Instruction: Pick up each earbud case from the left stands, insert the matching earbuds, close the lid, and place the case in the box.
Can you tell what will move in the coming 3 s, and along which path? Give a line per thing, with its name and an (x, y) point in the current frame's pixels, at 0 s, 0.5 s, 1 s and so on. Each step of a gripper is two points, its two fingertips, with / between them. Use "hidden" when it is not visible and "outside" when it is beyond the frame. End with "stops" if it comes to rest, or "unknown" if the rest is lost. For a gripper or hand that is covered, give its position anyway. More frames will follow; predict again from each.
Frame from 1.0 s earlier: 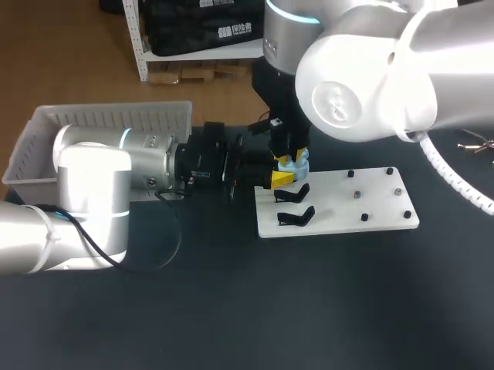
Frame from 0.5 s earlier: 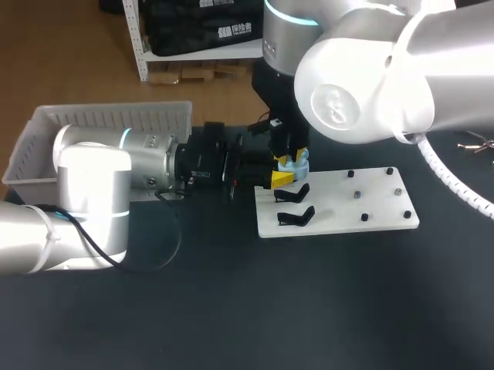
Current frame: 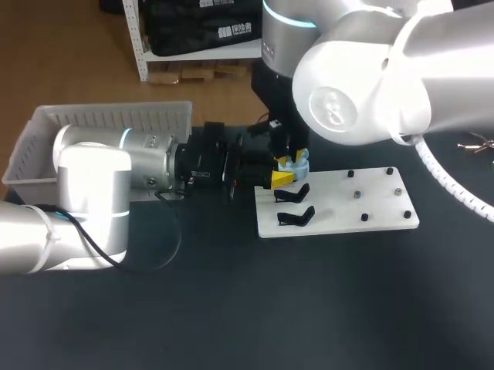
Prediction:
robot's right gripper: (285, 163)/(293, 160) (285, 166)/(293, 163) (270, 166)/(301, 154) (285, 135)/(335, 126) (297, 147)/(346, 139) (300, 142)/(351, 136) (330, 129)/(384, 131)

